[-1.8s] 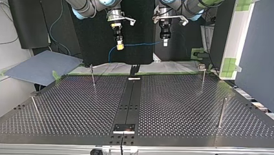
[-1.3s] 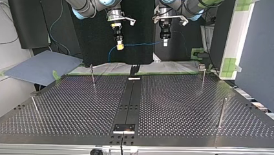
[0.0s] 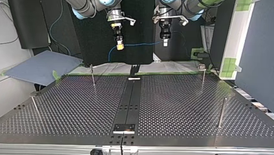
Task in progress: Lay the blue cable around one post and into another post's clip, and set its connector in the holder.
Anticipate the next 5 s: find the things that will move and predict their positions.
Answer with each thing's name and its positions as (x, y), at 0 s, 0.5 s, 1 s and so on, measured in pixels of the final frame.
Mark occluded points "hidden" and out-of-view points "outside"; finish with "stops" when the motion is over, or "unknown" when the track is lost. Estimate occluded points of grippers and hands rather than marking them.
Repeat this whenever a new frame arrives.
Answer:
blue cable: (148, 44) (148, 44) (151, 41) (153, 39) (153, 40) (153, 45) (155, 54) (162, 62) (169, 67) (177, 72) (183, 78)
robot's left gripper: (165, 45) (165, 45) (166, 45) (172, 39) (170, 42) (174, 48) (179, 59) (193, 69) (212, 73) (237, 81) (253, 89)
robot's right gripper: (120, 47) (120, 47) (122, 47) (126, 39) (126, 40) (125, 46) (122, 55) (121, 65) (115, 69) (123, 67) (130, 72)

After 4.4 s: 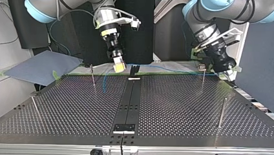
blue cable: (176, 71) (182, 77) (188, 83) (193, 88) (196, 93) (199, 99) (200, 101) (200, 101) (198, 104) (196, 104) (194, 104)
robot's left gripper: (232, 79) (252, 86) (255, 98) (258, 115) (260, 119) (260, 121) (255, 120) (247, 119) (242, 119) (240, 118) (235, 113)
robot's right gripper: (120, 68) (128, 71) (137, 76) (142, 84) (146, 89) (149, 90) (152, 92) (155, 94) (152, 98) (152, 98) (150, 94)

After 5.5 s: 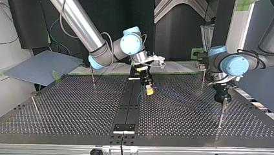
blue cable: (192, 102) (191, 102) (188, 98) (182, 95) (176, 93) (171, 92) (168, 91) (164, 89) (160, 85) (153, 77) (147, 69)
robot's left gripper: (224, 108) (223, 106) (224, 106) (220, 103) (219, 103) (219, 103) (219, 103) (219, 103) stops
robot's right gripper: (150, 90) (149, 89) (146, 83) (137, 80) (126, 77) (115, 74) (106, 69) (101, 62) (98, 54) (92, 43) (85, 36)

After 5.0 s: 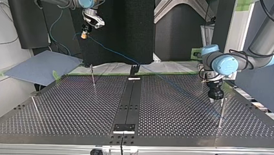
blue cable: (147, 69) (146, 72) (143, 77) (141, 77) (141, 76) (141, 75) (140, 74) stops
robot's left gripper: (217, 103) (217, 104) (217, 104) (217, 104) (217, 104) (217, 104) (217, 104) (216, 104) (214, 103) (215, 99) (220, 92)
robot's right gripper: (85, 36) (79, 44) (72, 51) (69, 48) (70, 48) (71, 51) (65, 56) (61, 60) stops

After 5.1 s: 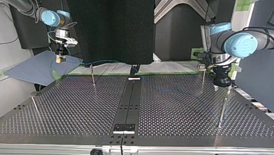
robot's left gripper: (223, 91) (246, 98) (273, 105) (264, 105) (242, 90) (236, 83) (234, 75) stops

